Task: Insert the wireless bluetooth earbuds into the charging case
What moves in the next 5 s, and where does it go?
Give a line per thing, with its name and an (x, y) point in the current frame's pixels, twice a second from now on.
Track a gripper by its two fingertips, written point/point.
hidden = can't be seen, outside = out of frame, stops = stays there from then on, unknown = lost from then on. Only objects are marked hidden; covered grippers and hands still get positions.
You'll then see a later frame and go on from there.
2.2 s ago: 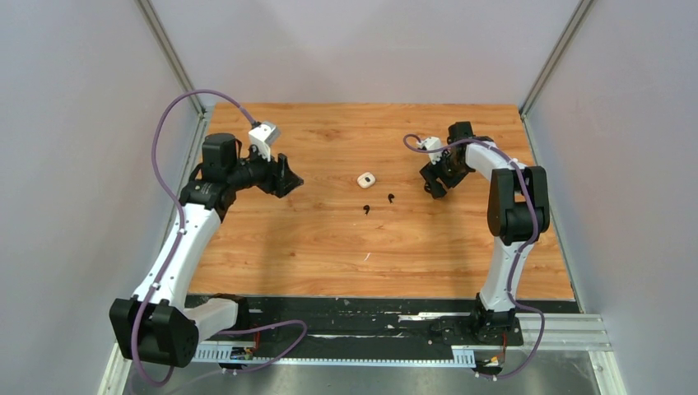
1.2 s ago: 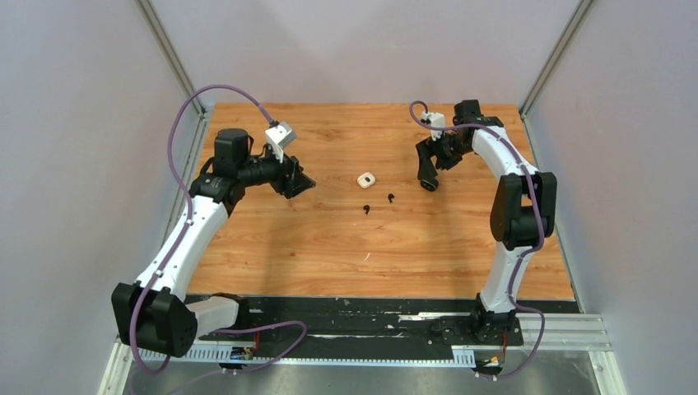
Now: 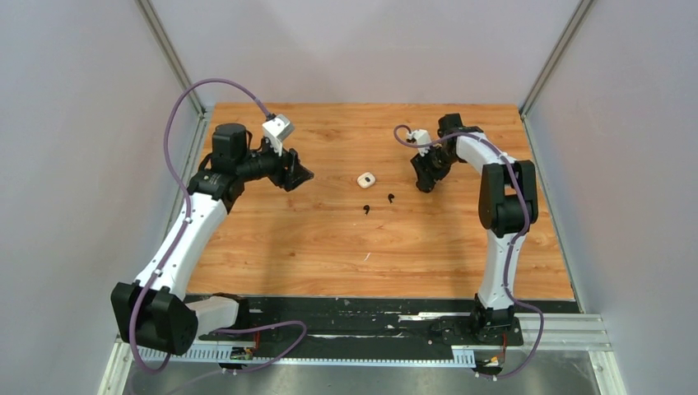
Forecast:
black charging case: (424, 185) (412, 199) (395, 205) (395, 205) (395, 205) (395, 205) (395, 205) (395, 205) hidden hidden hidden
black earbud: (392, 197) (392, 197) (375, 189) (375, 189) (375, 189) (375, 189) (375, 189) hidden hidden hidden hidden
robot's left gripper: (300, 162)/(313, 174) (299, 163)/(313, 174) (298, 166)/(311, 178) (296, 168)/(309, 182) (296, 166)/(309, 179) (297, 167)/(310, 179) (297, 166)/(311, 178) (298, 166)/(311, 178) (298, 167)/(311, 178) (298, 167)/(311, 179) (301, 151)/(317, 157)
robot's right gripper: (420, 188)/(427, 182) (406, 195)/(416, 199) (402, 166)/(420, 172) (395, 183)/(396, 167) (404, 198)/(404, 183) (395, 209)/(394, 193) (389, 216)/(387, 200) (387, 219)/(381, 201) (389, 219)/(380, 203) (389, 220)/(380, 208) (390, 187)/(392, 172)

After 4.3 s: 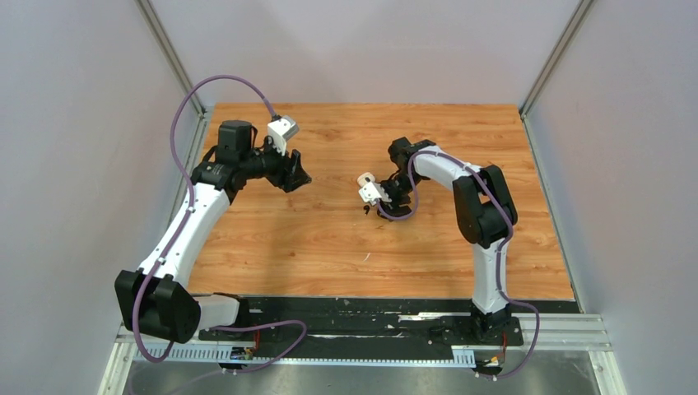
black charging case: hidden hidden (368, 137) (358, 134) (349, 130) (341, 126) (339, 126) (338, 135) stops
robot's left gripper: (298, 167)/(311, 179) (296, 163)/(313, 170) (336, 145)/(346, 157) (343, 138)/(351, 148) (336, 123)/(344, 136) (335, 117)/(342, 124) (341, 121)/(341, 121) (343, 134)/(343, 136) (342, 138)/(343, 140) (340, 134)/(342, 141) (338, 130)/(341, 140)
robot's right gripper: (389, 221)/(379, 206) (392, 212)/(389, 199) (365, 149)/(371, 130) (342, 141)/(350, 122) (339, 133)/(348, 114) (332, 135)/(341, 116) (329, 134)/(339, 114) (332, 160)/(336, 130) (337, 150)/(339, 135) stops

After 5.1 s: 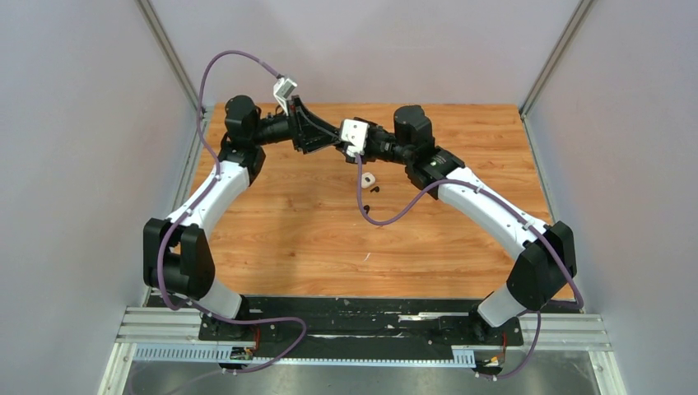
robot's left gripper: (337, 130)/(340, 138) (330, 126)/(335, 135) (336, 131)/(337, 138) (341, 133)/(341, 137) (346, 133)/(347, 139) (346, 130)/(347, 137) (340, 126)/(341, 131) (340, 126)/(341, 129) (338, 136)/(337, 141) (340, 146)/(340, 152) (340, 145)/(340, 150)
robot's right gripper: (336, 147)/(340, 131) (337, 142)/(341, 126) (336, 142)/(340, 125) (336, 142)/(340, 125) (333, 143)/(337, 127) (332, 139)/(337, 123) (334, 134)/(339, 118) (330, 139)/(340, 113) (355, 133)/(365, 102) (343, 151)/(347, 132) (343, 143)/(350, 128)

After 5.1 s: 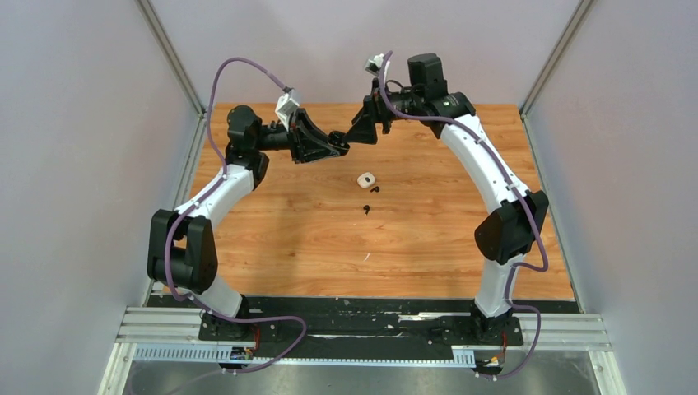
robot's left gripper: (340, 147)/(340, 152) (343, 151)/(342, 156) (343, 150)/(342, 155) (342, 150)/(342, 155) (342, 151)/(342, 156) (343, 150)/(342, 155) (343, 147)/(343, 152) (331, 148)/(335, 159) (327, 126)/(332, 140) (334, 138)/(336, 146) (337, 144)/(339, 147)
robot's right gripper: (345, 138)/(352, 124) (349, 137)/(354, 120) (344, 150)/(346, 131) (342, 148)/(347, 130) (344, 137)/(349, 121) (344, 141)/(347, 131) (345, 138)/(345, 138) (351, 133)/(351, 132) (343, 147)/(343, 146) stops

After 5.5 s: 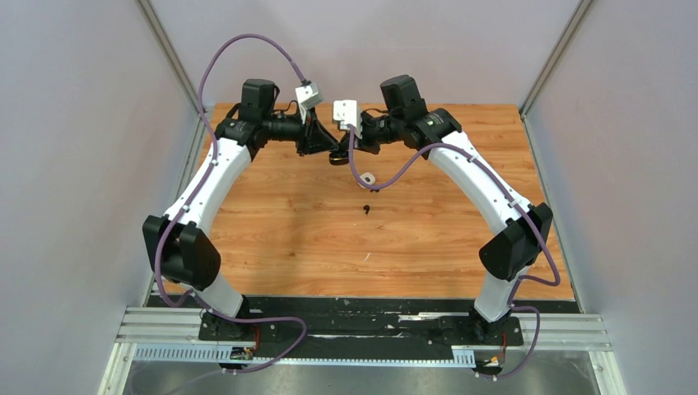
black charging case: (339, 155) (339, 157) (334, 159) (323, 159) (321, 159) (319, 161) (318, 161) (318, 160) (318, 161) (320, 161) (326, 159)
robot's left gripper: (338, 144)/(339, 147) (339, 147)/(340, 149) (331, 149)/(331, 150) (318, 149)/(319, 150) (316, 148)/(317, 150) (314, 151)/(315, 153) (314, 151)/(315, 153) (314, 151)/(315, 152) (314, 151)/(315, 152) (314, 151)/(315, 152) (326, 147)/(327, 148)
robot's right gripper: (341, 146)/(341, 145) (341, 150)/(342, 134) (369, 144)/(373, 131) (377, 185)/(381, 179) (365, 205)/(368, 200) (362, 206)/(366, 200) (361, 209)/(366, 203) (363, 210)/(368, 205) (362, 211)/(364, 208) (364, 203)/(365, 201) (369, 130)/(370, 127)

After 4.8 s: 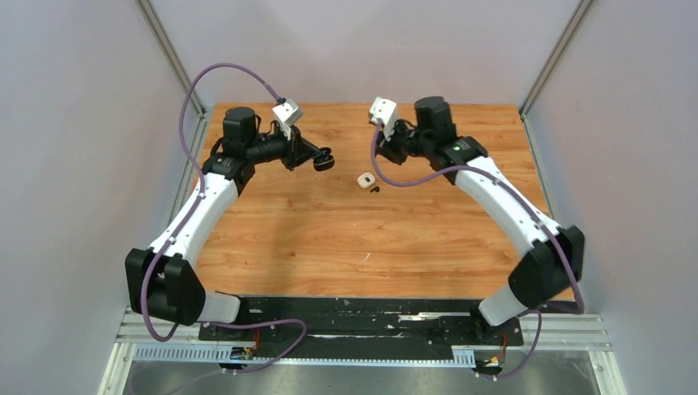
black charging case: (323, 159) (333, 157) (342, 155) (342, 156) (342, 155) (342, 155) (342, 154) stops
robot's left gripper: (319, 150)/(320, 151) (334, 144)/(335, 146) (338, 144)/(339, 146) (339, 145)/(340, 146) (339, 144)/(340, 146) stops
robot's right gripper: (371, 152)/(372, 149) (350, 134)/(350, 130) (342, 147)/(342, 144) (342, 146)/(342, 143) (344, 148)/(343, 144) (345, 151)/(344, 147) (346, 151)/(345, 148) (345, 153)/(345, 149) (346, 151)/(345, 148) (347, 154)/(345, 143) (344, 155)/(343, 141)

